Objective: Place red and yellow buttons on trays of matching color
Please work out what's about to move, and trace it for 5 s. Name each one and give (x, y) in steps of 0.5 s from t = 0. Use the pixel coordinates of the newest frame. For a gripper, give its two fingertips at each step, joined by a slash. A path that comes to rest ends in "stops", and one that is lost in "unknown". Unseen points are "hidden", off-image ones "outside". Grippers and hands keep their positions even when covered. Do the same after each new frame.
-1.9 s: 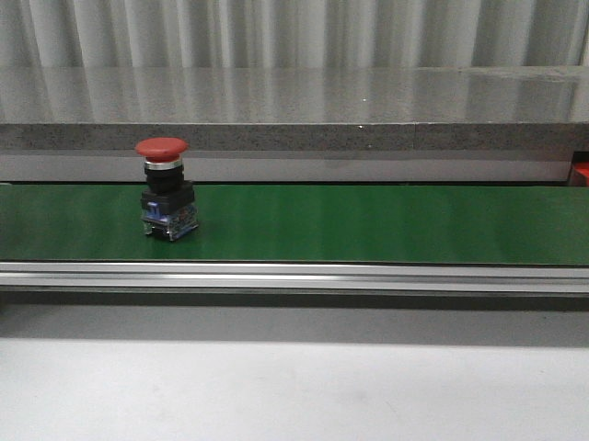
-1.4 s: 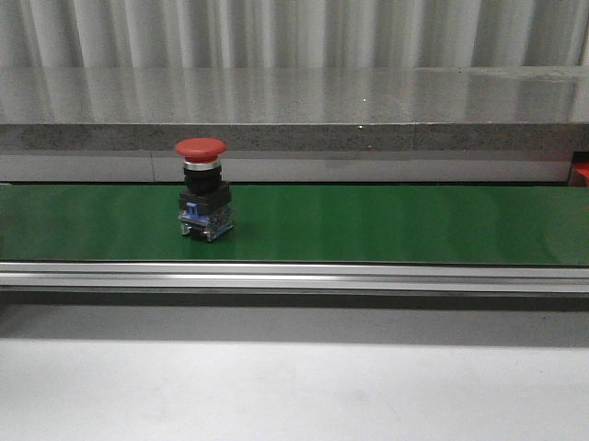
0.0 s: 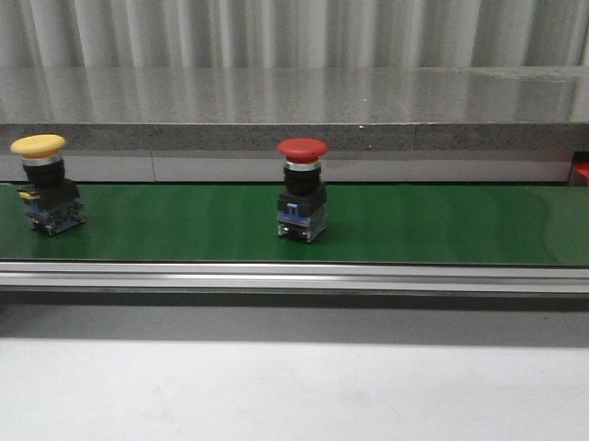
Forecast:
red push button: (303, 190) (336, 190) (372, 190) hidden hidden hidden hidden hidden hidden hidden hidden
yellow push button: (48, 185) (80, 185) (113, 185) (148, 185) (185, 186) (220, 186) (253, 186) (285, 186) (317, 186) (354, 186) (390, 185)
robot's right gripper: outside outside (387, 160)/(448, 156) (369, 169)/(399, 168) outside outside outside outside outside outside (463, 134)/(502, 126)

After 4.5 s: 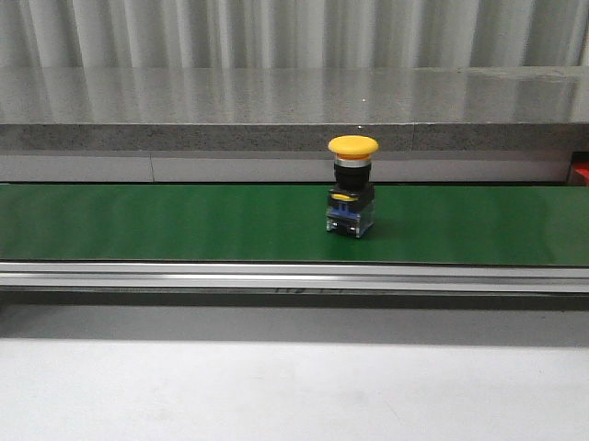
yellow push button: (352, 186) (389, 185) (425, 184) (458, 154) hidden hidden hidden hidden hidden hidden hidden
robot's right gripper: outside (466, 132)/(506, 124) (403, 182)/(435, 170) (468, 116)/(497, 112) outside outside outside outside outside outside outside

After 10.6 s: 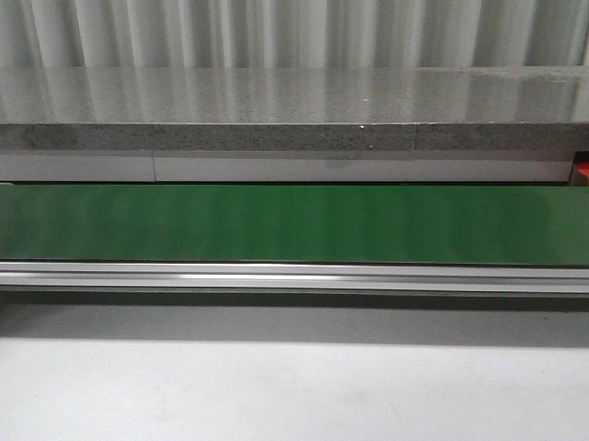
red push button: hidden hidden hidden (29, 185) (59, 186) (90, 186) (120, 186) (153, 186) (187, 186) (220, 186) (252, 186)
yellow push button: hidden hidden hidden hidden hidden hidden hidden hidden hidden (0, 185) (16, 185)

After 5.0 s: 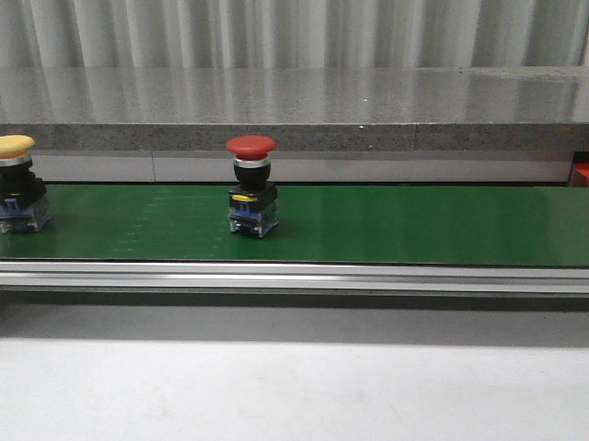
red push button: (252, 186) (283, 186) (316, 186) (349, 186) hidden hidden hidden hidden hidden hidden hidden
yellow push button: (17, 185) (45, 185) (76, 185) (107, 185) (140, 185) (173, 185) (206, 185) (237, 185) (269, 185) (299, 186) (331, 186)
robot's right gripper: outside outside outside (417, 151)/(481, 144) (351, 166)/(383, 162) (503, 20)/(535, 23) outside outside outside outside outside

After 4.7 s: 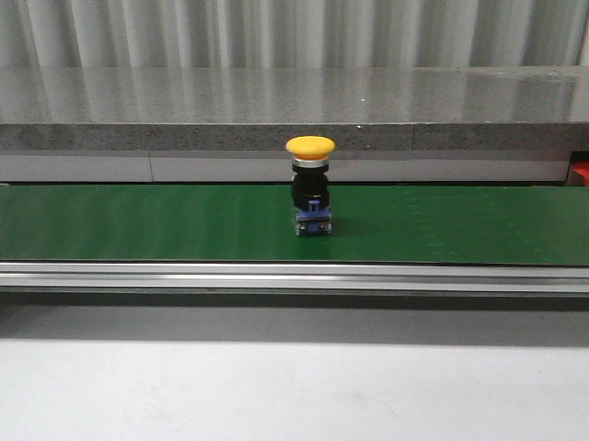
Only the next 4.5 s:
yellow push button: (311, 186) (345, 186) (380, 186) (414, 186) (437, 173) hidden hidden hidden hidden hidden
robot's right gripper: outside outside (460, 114)/(515, 114) (395, 176)/(440, 168) (419, 167)/(448, 164) outside outside outside outside outside

